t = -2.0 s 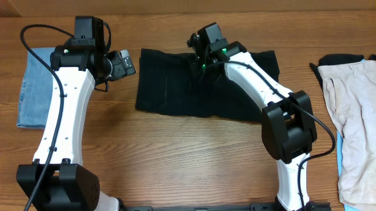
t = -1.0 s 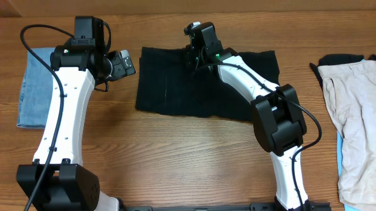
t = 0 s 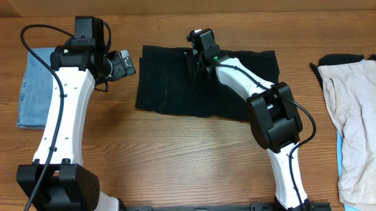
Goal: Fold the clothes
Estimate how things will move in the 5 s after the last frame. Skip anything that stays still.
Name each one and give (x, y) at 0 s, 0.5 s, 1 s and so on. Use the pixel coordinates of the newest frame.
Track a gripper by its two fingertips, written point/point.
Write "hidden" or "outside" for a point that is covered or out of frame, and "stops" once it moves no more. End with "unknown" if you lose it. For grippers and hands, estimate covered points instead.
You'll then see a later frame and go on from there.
robot's left gripper: (100, 79)/(128, 67) (100, 79)/(128, 67) (100, 79)/(128, 67) (100, 79)/(128, 67) (100, 79)/(128, 67) (100, 77)/(128, 66) (108, 72)/(131, 64) (133, 104)/(156, 96) (141, 102)/(157, 97) (150, 100)/(151, 100) (146, 92)/(146, 92)
robot's right gripper: (192, 60)/(192, 60) (181, 52)/(181, 52) (168, 65)/(168, 65) (158, 40)/(159, 40) (155, 68)/(157, 67) (239, 64)/(255, 66) (260, 72)/(290, 78) (260, 68)/(289, 74) (259, 67)/(289, 73) (255, 66)/(284, 73) (224, 85)/(224, 85)

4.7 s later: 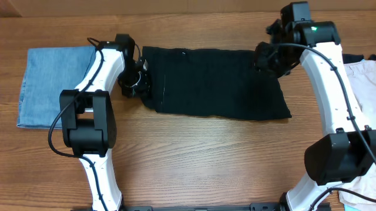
black shorts: (212, 83) (207, 82) (201, 81) (198, 82) (197, 82) (196, 82) (193, 82) (194, 83) (199, 84) (207, 84) (214, 84)
robot's left gripper: (150, 95)/(151, 95) (143, 84)/(143, 83) (144, 75)/(145, 75) (142, 75)/(143, 75) (141, 74)/(142, 74) (145, 69)/(146, 69) (144, 71)/(144, 71) (147, 73)/(147, 73) (151, 71)/(152, 71) (173, 71)/(173, 71) (203, 72)/(204, 73)
robot's right gripper: (249, 68)/(255, 70) (212, 92)/(212, 92) (194, 96)/(194, 96) (184, 107)/(184, 107) (180, 93)/(180, 93) (182, 64)/(182, 64) (172, 69)/(172, 69) (170, 64)/(170, 64) (193, 60)/(194, 60) (243, 78)/(243, 78) (242, 87)/(242, 87)

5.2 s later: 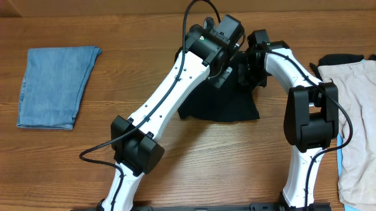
black shorts: (216, 83) (217, 83) (221, 84) (222, 84) (223, 85) (225, 86) (227, 87) (229, 90) stops
robot's left gripper: (211, 75)/(212, 76) (225, 82)/(225, 83) (229, 81)/(230, 82) (231, 84)/(232, 85) (231, 84)/(255, 95) (215, 51)/(224, 53) (216, 70)/(223, 72) (225, 41)/(226, 42) (227, 49)/(227, 49) (223, 62)/(224, 62) (241, 38)/(241, 38)
robot's right gripper: (242, 87)/(242, 87) (243, 87)/(243, 87) (245, 87)/(245, 87) (270, 71)/(270, 71) (281, 68)/(281, 68) (258, 76)/(258, 76) (248, 113)/(249, 113) (245, 91)/(245, 91) (229, 115)/(229, 115) (232, 119)/(232, 119) (251, 99)/(251, 99)

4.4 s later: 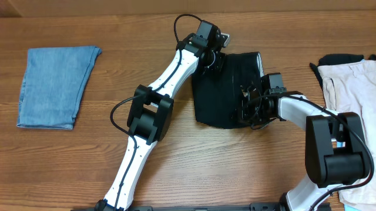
black shorts: (228, 90) (229, 90) (229, 90) (229, 90) (229, 90) (221, 86) (201, 78) (193, 77) (193, 77) (190, 79) (165, 81)
robot's left gripper: (224, 64)/(224, 64) (233, 37)/(233, 37) (246, 56)/(246, 56) (232, 35)/(232, 35) (158, 48)/(176, 45) (163, 50)/(186, 47) (131, 76)/(161, 73) (141, 91)/(170, 86) (176, 102)/(201, 91) (168, 114)/(191, 103) (109, 105)/(134, 98)
robot's right gripper: (231, 118)/(231, 118) (245, 95)/(245, 95) (260, 107)/(260, 107) (259, 111)/(259, 111) (268, 97)/(273, 100) (266, 115)/(266, 115) (201, 105)/(202, 106) (199, 97)/(208, 102) (256, 88)/(278, 103) stops

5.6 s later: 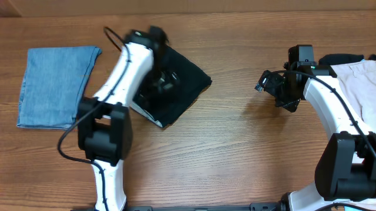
black shorts: (159, 81) (159, 81) (159, 81) (159, 81) (159, 81) (160, 80) (160, 80) (159, 80) (160, 79) (162, 74) (138, 66)
robot's left gripper: (151, 104)/(175, 90) (153, 119)/(175, 104) (152, 114)/(173, 98) (147, 112)/(169, 95) (154, 121)/(173, 103) (154, 120)/(172, 102) (155, 117)/(173, 98) (149, 119)/(169, 103) (153, 111)/(162, 104) (157, 99)/(158, 98) (121, 64)/(122, 65)

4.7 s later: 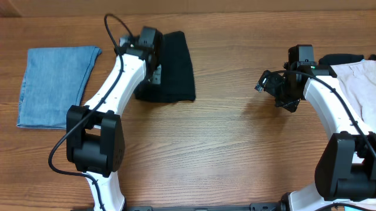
black shorts: (160, 69) (123, 64) (75, 54) (43, 59) (17, 63) (18, 68) (28, 68) (31, 66) (40, 64) (56, 55) (68, 45)
folded blue denim garment: (56, 87) (56, 87) (56, 87) (56, 87) (56, 87) (56, 87) (56, 87) (56, 87) (58, 88) (65, 90) (70, 92)
robot's left gripper: (144, 81)/(145, 81) (107, 63)/(108, 63) (58, 52)/(59, 52) (30, 59)/(31, 58) (8, 54)/(8, 53) outside/(0, 58) (12, 62)/(13, 62) (11, 60)/(12, 60) (32, 64)/(33, 64) (54, 52)/(55, 51) (72, 64)/(72, 63)

